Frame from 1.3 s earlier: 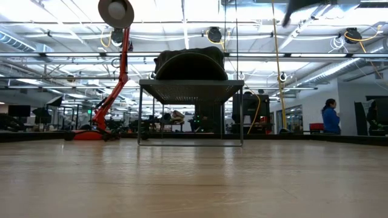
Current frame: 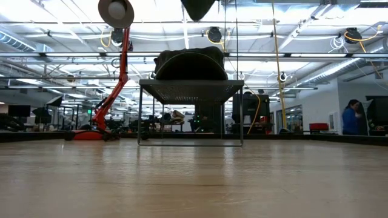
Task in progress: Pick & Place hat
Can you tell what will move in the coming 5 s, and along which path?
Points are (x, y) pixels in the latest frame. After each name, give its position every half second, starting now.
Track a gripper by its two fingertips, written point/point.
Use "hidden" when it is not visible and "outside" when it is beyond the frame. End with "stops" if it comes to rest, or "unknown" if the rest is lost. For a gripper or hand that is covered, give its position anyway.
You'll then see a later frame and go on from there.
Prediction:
dark green cap: (198, 1) (196, 13) (194, 24) (192, 35) (191, 48) (191, 52) stops
robot's right gripper: outside outside outside (192, 9)/(192, 9) (191, 39)/(191, 39) (189, 56)/(189, 55) (191, 52)/(190, 48) (194, 27)/(198, 27) outside outside outside

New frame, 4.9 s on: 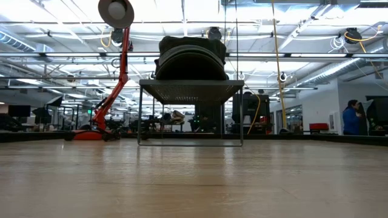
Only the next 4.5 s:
robot's left gripper: outside outside outside outside (102, 8)/outside (93, 14)/outside (96, 31)/(81, 11) (94, 48)/(80, 27) stops
robot's right gripper: outside outside outside/(301, 4) outside/(308, 11) outside/(306, 11) (335, 4)/(310, 24) (339, 24)/(315, 43) (339, 30)/(316, 49) stops

